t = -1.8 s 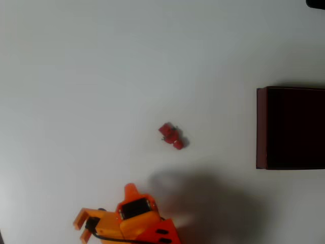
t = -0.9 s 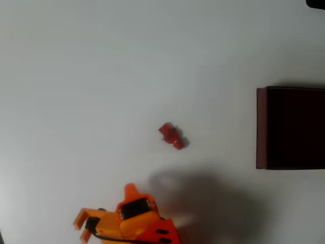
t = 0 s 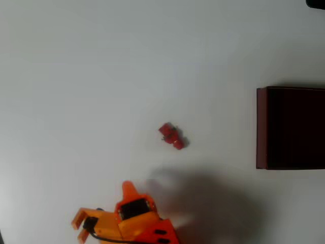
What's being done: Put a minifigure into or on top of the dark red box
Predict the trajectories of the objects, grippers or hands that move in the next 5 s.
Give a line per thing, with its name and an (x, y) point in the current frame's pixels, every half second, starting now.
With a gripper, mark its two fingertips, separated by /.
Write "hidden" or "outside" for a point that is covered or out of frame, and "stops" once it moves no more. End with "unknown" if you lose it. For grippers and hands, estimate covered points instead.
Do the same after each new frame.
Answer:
gripper: (129, 187)/(129, 185) (134, 194)/(138, 188) (133, 195)/(141, 188) (129, 192)/(143, 180) (137, 177)/(160, 157) (163, 162)/(194, 143) (168, 155)/(198, 140) (168, 156)/(197, 144) (164, 148)/(192, 135) (156, 147)/(182, 131) (159, 144)/(184, 128)

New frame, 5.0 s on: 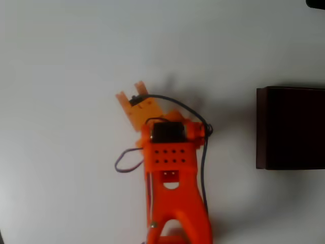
gripper: (159, 144)/(184, 128) (154, 141)/(177, 125) (154, 140)/(175, 125) (154, 141)/(173, 128) (154, 143)/(171, 131) (155, 144)/(167, 135) (155, 145)/(167, 137) (158, 149)/(164, 145) (159, 148)/(164, 144) (177, 134)/(181, 129) (227, 127)/(233, 122)

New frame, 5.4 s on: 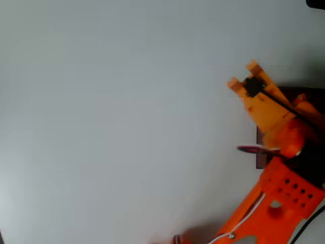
gripper: (283, 117)/(288, 113) (300, 126)/(304, 123) (291, 129)/(309, 115) (240, 138)/(257, 117) (164, 155)/(174, 133) (148, 170)/(152, 155) (138, 178)/(137, 168) (132, 180)/(132, 180) (133, 187)/(133, 187) (131, 188)/(131, 188) (130, 188)/(130, 188)

